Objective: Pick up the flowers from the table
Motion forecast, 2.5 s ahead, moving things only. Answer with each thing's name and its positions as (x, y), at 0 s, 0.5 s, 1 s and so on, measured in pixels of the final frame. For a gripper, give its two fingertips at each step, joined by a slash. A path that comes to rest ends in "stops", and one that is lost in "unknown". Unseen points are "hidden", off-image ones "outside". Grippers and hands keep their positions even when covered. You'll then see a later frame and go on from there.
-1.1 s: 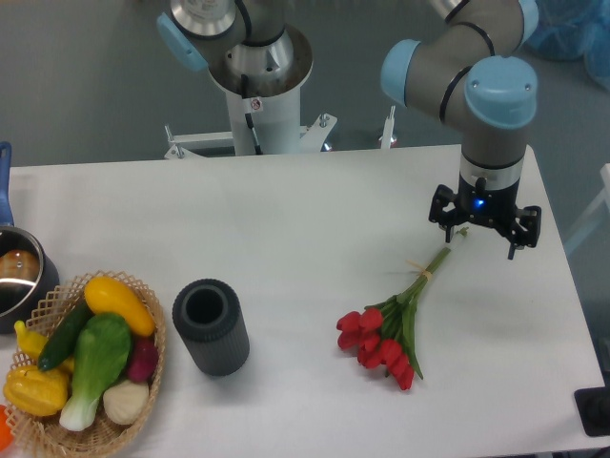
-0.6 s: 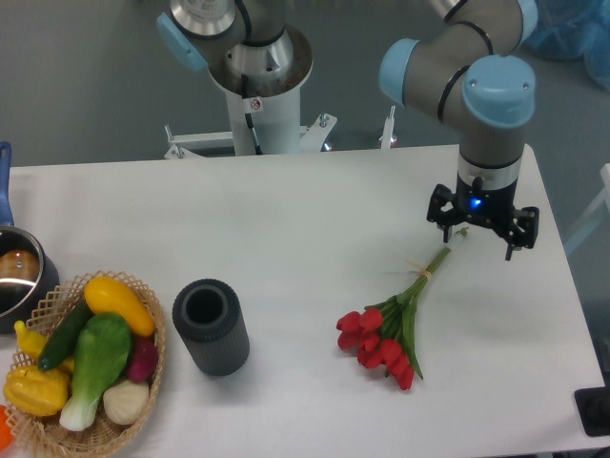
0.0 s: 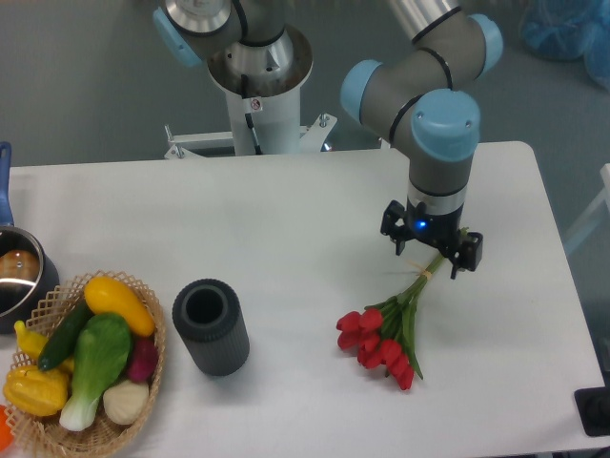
bunch of red tulips: (393, 325) (393, 325) (393, 326) (403, 330) (435, 325) (461, 306)
gripper: (449, 273)/(399, 252) (433, 299)/(389, 272) (427, 326)/(384, 299) (406, 323)/(401, 320) (444, 311)/(444, 311) (467, 292)/(467, 292)

